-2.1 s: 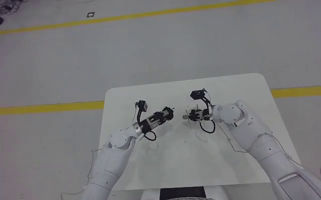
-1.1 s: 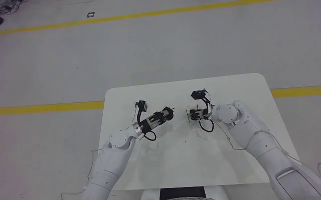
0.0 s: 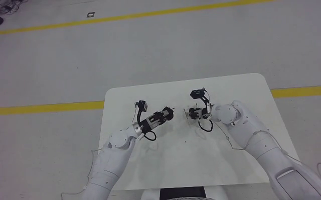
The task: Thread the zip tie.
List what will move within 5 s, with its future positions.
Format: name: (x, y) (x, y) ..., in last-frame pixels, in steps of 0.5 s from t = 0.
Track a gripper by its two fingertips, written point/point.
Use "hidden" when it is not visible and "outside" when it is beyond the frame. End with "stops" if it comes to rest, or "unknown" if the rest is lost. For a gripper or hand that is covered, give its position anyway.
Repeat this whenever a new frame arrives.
black zip tie: (187, 118) (187, 118) (187, 117) (187, 117) (187, 117) (187, 117) (189, 115) (190, 112) (191, 110) (192, 107) (193, 103)
robot's right gripper: (185, 115)/(189, 114) (184, 115)/(189, 114) (184, 114)/(189, 113) (184, 115)/(187, 114) (184, 115)/(187, 114) (184, 115)/(186, 115) (185, 114)/(186, 114) (190, 109)/(190, 109) (189, 106)/(189, 106) (189, 104)/(189, 104) (191, 98)/(191, 98)

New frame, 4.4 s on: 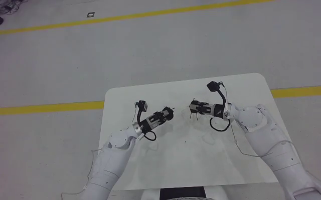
black zip tie: (192, 108) (193, 104) (194, 100) (194, 100) (194, 100) (194, 97) (194, 92) (190, 89) (187, 87) (189, 92) (193, 95)
black zip tie: (166, 112) (168, 114) (171, 116) (175, 117) (179, 118) (178, 117) (173, 115) stops
robot's left gripper: (172, 110)/(172, 110) (176, 111)/(176, 111) (176, 113)/(176, 113) (182, 115)/(182, 115) (187, 116)/(187, 116) (180, 109)/(180, 110) stops
robot's right gripper: (189, 106)/(189, 106) (192, 98)/(192, 98) (191, 98)/(191, 98) (191, 98)/(191, 98) (191, 98)/(191, 98) (191, 98)/(191, 98) (191, 96)/(191, 95) (183, 85)/(183, 84) (186, 80)/(186, 79) (188, 90)/(188, 90) (189, 90)/(189, 90)

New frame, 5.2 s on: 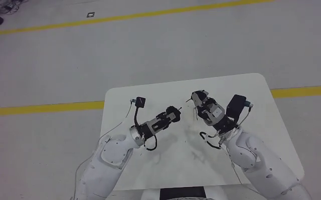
black zip tie: (195, 96) (192, 100) stops
robot's right gripper: (193, 92)/(193, 92) (190, 96)/(191, 96) stops

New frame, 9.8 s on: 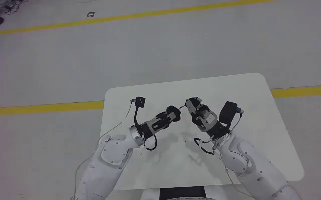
black zip tie: (188, 103) (187, 104) (187, 104) (185, 100) (182, 96) (178, 91) (174, 88) (169, 86) stops
black zip tie: (173, 114) (174, 113) (175, 114) (173, 110) (170, 106) (167, 104) (164, 103) stops
robot's left gripper: (180, 111)/(180, 111) (181, 110)/(181, 110) (182, 110)/(182, 110) (179, 108)/(179, 108) (176, 101)/(176, 101) (171, 99)/(171, 99) (170, 97)/(169, 97) (166, 96)/(165, 96) (168, 97)/(168, 97) stops
robot's right gripper: (187, 100)/(187, 99) (186, 100)/(186, 100) (186, 101)/(186, 101) (185, 107)/(196, 95) (195, 113)/(220, 92) (194, 116)/(222, 93) (190, 117)/(219, 92) (182, 117)/(212, 89) (180, 116)/(210, 89) (172, 113)/(201, 84) (171, 111)/(201, 83)

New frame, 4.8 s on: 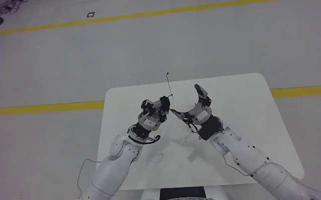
black zip tie: (170, 86) (170, 86) (170, 86) (169, 86) (169, 86) (168, 87) (168, 87) (167, 87) (170, 91) (173, 97) (173, 104)
robot's right gripper: (170, 112)/(200, 83) (172, 113)/(202, 84) (171, 105)/(190, 87) (168, 101)/(182, 87) (168, 99)/(178, 88) (169, 98)/(178, 89) (169, 96)/(175, 90) (172, 93)/(172, 93) (172, 97)/(172, 97) (172, 101)/(173, 101) (174, 105)/(175, 105)

